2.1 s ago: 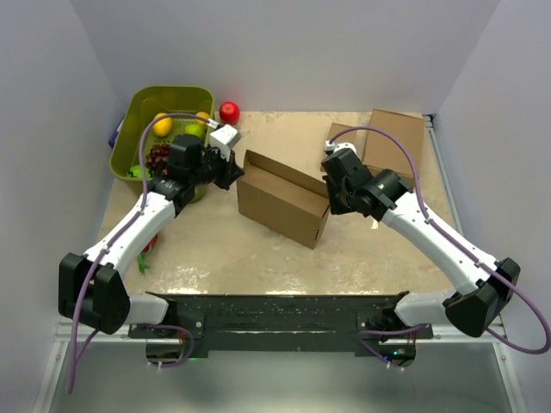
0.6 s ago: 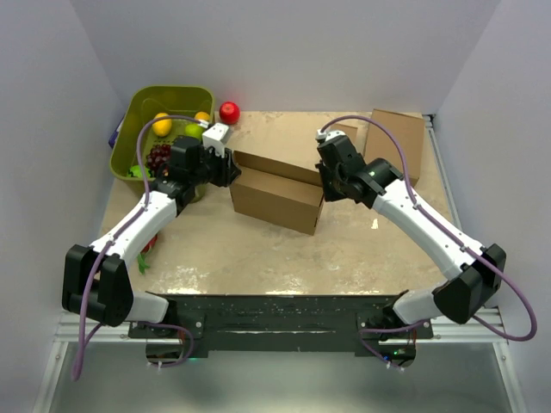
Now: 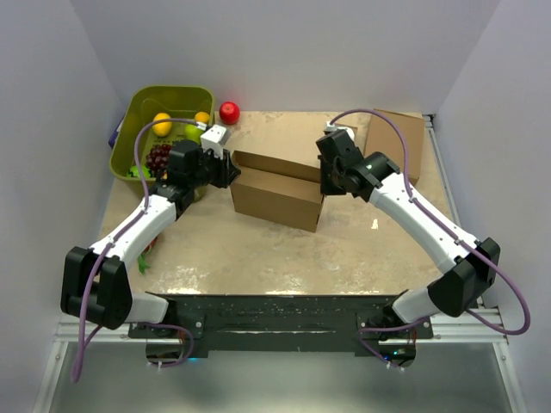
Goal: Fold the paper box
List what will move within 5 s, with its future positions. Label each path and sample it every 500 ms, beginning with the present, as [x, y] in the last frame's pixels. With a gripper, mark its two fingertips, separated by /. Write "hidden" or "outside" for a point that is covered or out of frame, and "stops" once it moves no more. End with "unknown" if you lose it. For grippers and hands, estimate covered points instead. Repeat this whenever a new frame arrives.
robot's left gripper: [236, 171]/[241, 173] [236, 171]/[241, 173] [236, 171]/[240, 173] [236, 171]/[240, 173] [236, 171]/[240, 173] [236, 171]/[240, 173] [237, 171]/[241, 173] [232, 175]/[247, 183] [221, 179]/[236, 186] [224, 176]/[232, 179] [229, 175]/[231, 176]

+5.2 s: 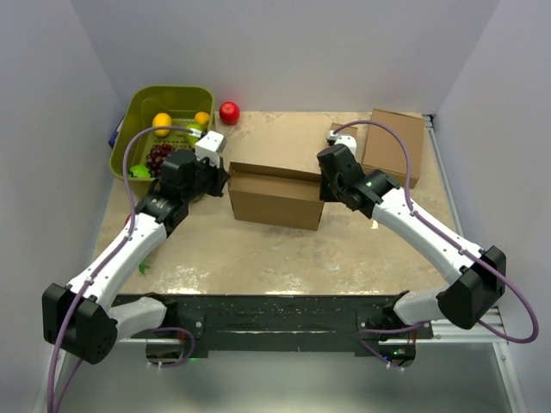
robot's left gripper: [229, 175]/[229, 175] [230, 176]/[230, 176] [230, 179]/[230, 179] [229, 188]/[229, 188] [227, 188]/[240, 192] [224, 183]/[243, 190] [229, 169]/[247, 176] [224, 174]/[241, 180] [228, 178]/[236, 181] [232, 176]/[232, 176] [232, 178]/[232, 178]
robot's right gripper: [325, 191]/[325, 191] [325, 191]/[325, 191] [324, 192]/[325, 192] [324, 192]/[325, 192] [317, 197]/[334, 197] [316, 188]/[347, 188] [322, 180]/[342, 179] [324, 181]/[339, 180] [324, 184]/[333, 183] stops

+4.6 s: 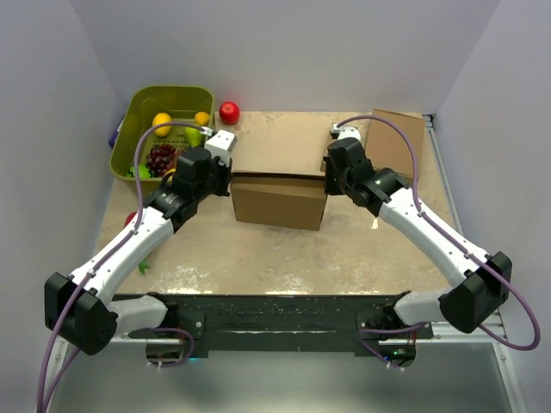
robot's left gripper: [232, 176]/[232, 176] [232, 178]/[232, 178] [232, 181]/[232, 181] [232, 185]/[232, 185] [224, 192]/[247, 200] [225, 184]/[251, 195] [213, 167]/[239, 171] [220, 173]/[239, 175] [223, 175]/[237, 176] [226, 181]/[236, 181] [226, 181]/[236, 181]
robot's right gripper: [328, 182]/[329, 182] [328, 185]/[329, 184] [328, 189]/[328, 189] [328, 195]/[328, 195] [324, 206]/[355, 204] [320, 198]/[353, 195] [316, 183]/[345, 184] [318, 184]/[340, 186] [320, 186]/[334, 188] [320, 193]/[332, 195] [319, 190]/[333, 192]

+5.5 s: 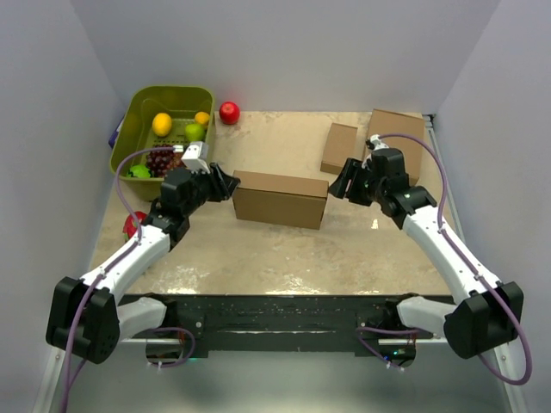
robot's left gripper: [229, 180]/[238, 180] [229, 179]/[238, 180] [229, 179]/[238, 180] [227, 178]/[240, 179] [225, 179]/[241, 180] [223, 179]/[236, 178] [227, 177]/[235, 177] [228, 181]/[235, 181] [230, 187]/[234, 187] [229, 189]/[233, 189] [228, 209]/[237, 210]
robot's right gripper: [329, 189]/[345, 193] [327, 193]/[341, 196] [328, 193]/[337, 195] [328, 194]/[334, 195] [329, 194]/[334, 195] [329, 194]/[334, 195] [329, 194]/[333, 195] [329, 194]/[333, 195] [328, 195]/[333, 195] [327, 194]/[332, 195] [333, 216]/[339, 217]

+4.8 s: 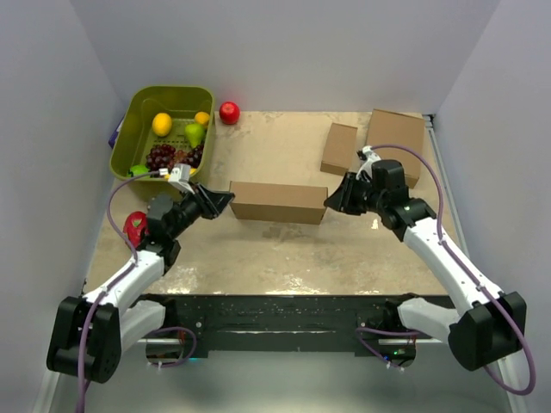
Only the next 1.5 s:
robot's left gripper: [228, 196]/[233, 197] [214, 221]/[234, 222] [203, 178]/[227, 179] [167, 148]/[197, 152]
robot's right gripper: [328, 203]/[333, 204] [334, 225]/[356, 227] [330, 188]/[356, 190] [375, 159]/[402, 168]

